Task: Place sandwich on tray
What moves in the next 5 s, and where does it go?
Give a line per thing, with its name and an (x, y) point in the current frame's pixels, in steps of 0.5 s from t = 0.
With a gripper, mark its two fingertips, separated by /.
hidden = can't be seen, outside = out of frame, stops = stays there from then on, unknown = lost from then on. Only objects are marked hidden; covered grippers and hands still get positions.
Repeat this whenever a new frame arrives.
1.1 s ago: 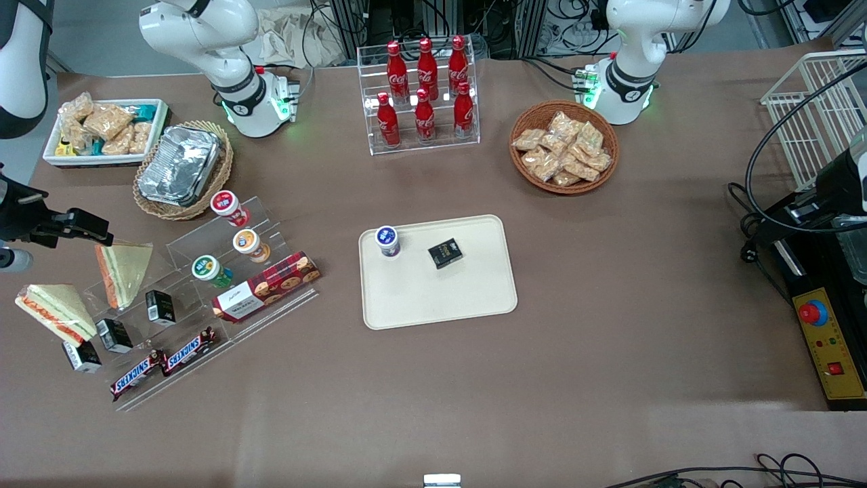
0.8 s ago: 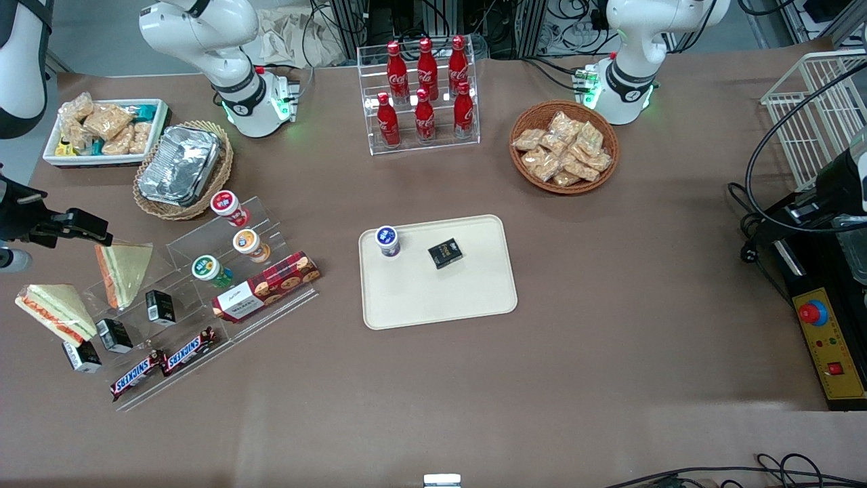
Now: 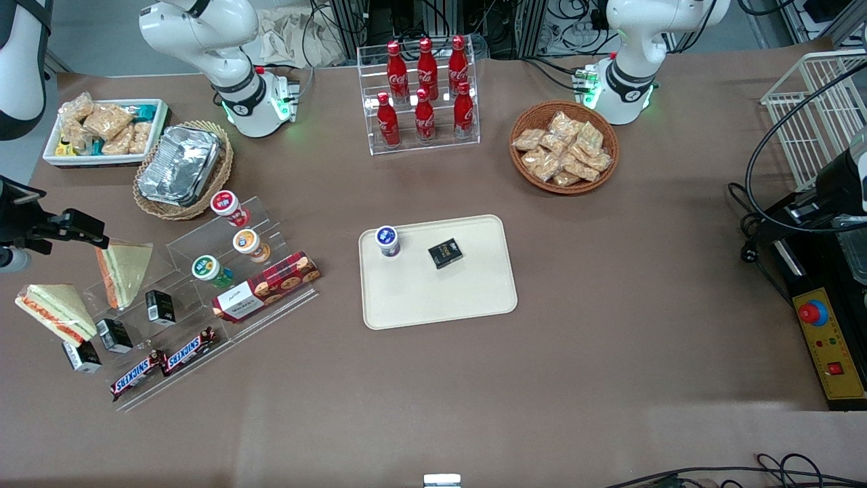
wrapped triangular sandwich: (57, 312) (57, 312) (57, 312) (57, 312) (57, 312) (57, 312) (57, 312) (69, 309) (85, 305) (100, 301) (199, 289)
gripper: (53, 249)/(105, 244) (7, 261)/(62, 249) outside/(43, 261) outside/(45, 275) (15, 303)/(59, 280) (28, 305)/(71, 283) (40, 304)/(71, 288) (48, 301)/(59, 295) (35, 292)/(45, 287) (69, 288)/(78, 281) (166, 280)/(173, 272)

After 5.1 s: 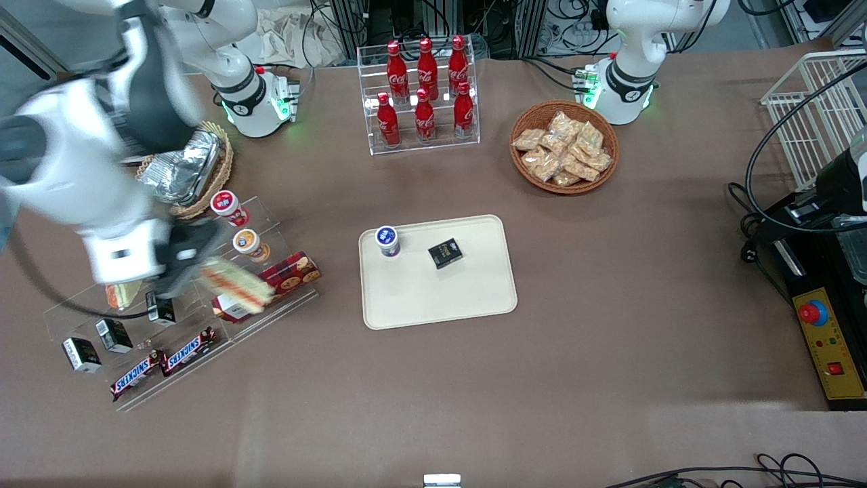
wrapped triangular sandwich: (234, 285) (363, 281) (415, 302) (422, 301) (429, 300) stops
gripper: (210, 273)/(217, 264) (339, 271)/(343, 264) (393, 298)/(396, 291) (413, 305)/(414, 298) (414, 304)/(415, 297) (421, 299)/(421, 292) (420, 310)/(421, 281) (399, 310)/(409, 273) (288, 305)/(320, 270) (167, 283)/(213, 260) (75, 256)/(125, 241)

